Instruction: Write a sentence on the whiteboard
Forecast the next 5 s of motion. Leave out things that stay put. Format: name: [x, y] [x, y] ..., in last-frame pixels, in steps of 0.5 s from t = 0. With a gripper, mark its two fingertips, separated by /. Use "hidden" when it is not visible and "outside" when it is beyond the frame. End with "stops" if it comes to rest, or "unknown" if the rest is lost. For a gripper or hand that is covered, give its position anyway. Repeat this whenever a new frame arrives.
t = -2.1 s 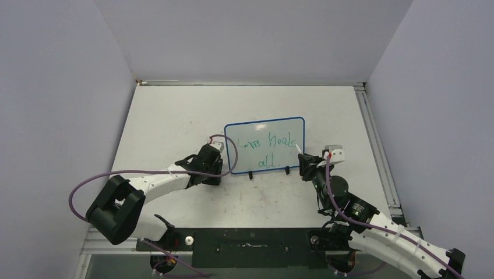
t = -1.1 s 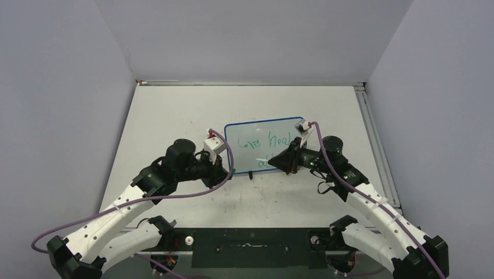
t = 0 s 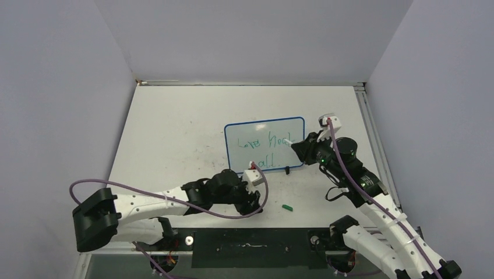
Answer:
white marker pen: [296, 146] [314, 143] [318, 141] [318, 142] [317, 143] stops
robot's left gripper: [257, 199]/[262, 208] [284, 203]/[288, 215] [291, 204]/[293, 216] [290, 204]/[290, 207] [268, 203]/[269, 205] [246, 203]/[251, 204] [245, 209]/[253, 211] [256, 208]/[263, 210] [254, 197]/[262, 202] [249, 195]/[254, 199] [255, 198]/[256, 199]
robot's right gripper: [294, 145]/[296, 144] [313, 139]/[316, 139] [317, 138]/[320, 138] [317, 140]/[320, 140] [317, 142]/[320, 142] [315, 144]/[317, 144] stops

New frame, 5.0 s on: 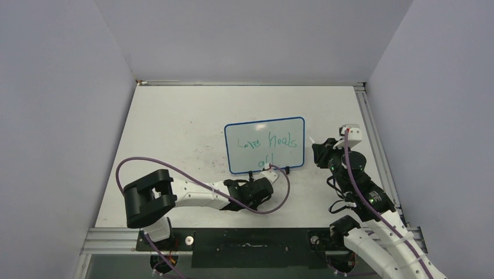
white marker pen: [315, 146] [306, 146] [290, 157] [275, 167] [264, 176] stops
robot's left gripper: [255, 198]/[256, 199] [250, 185]/[252, 186] [233, 170]/[234, 172] [240, 181]/[241, 183] stops
robot's right gripper: [314, 145]/[317, 145] [306, 145]/[308, 145] [271, 158]/[272, 157] [258, 177]/[259, 176] stops

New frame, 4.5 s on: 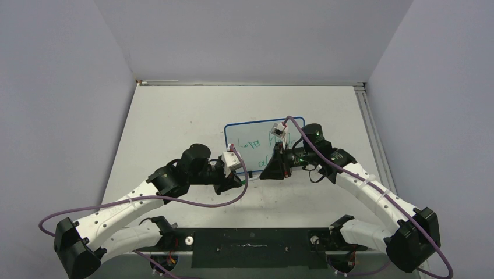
white marker pen: [263, 177] [263, 178] [262, 180] [261, 187] hidden hidden hidden hidden hidden hidden [257, 194]
green marker cap: [242, 183] [243, 184] [243, 187] [247, 193] hidden hidden hidden hidden hidden hidden [243, 186]
robot's left gripper: [241, 181]/[242, 183] [241, 182]/[242, 184] [242, 186]/[243, 187] [244, 190]/[244, 192] [256, 201]/[257, 203] [257, 202]/[258, 204] [249, 199]/[251, 201] [237, 187]/[239, 189] [223, 181]/[226, 182] [214, 174]/[223, 175] [186, 155]/[207, 151]
robot's right gripper: [260, 176]/[261, 175] [260, 177]/[261, 176] [259, 180]/[260, 178] [255, 186]/[255, 185] [259, 195]/[260, 194] [260, 198]/[261, 196] [261, 200]/[263, 198] [255, 199]/[257, 197] [248, 197]/[250, 195] [246, 192]/[249, 190] [254, 179]/[275, 171]

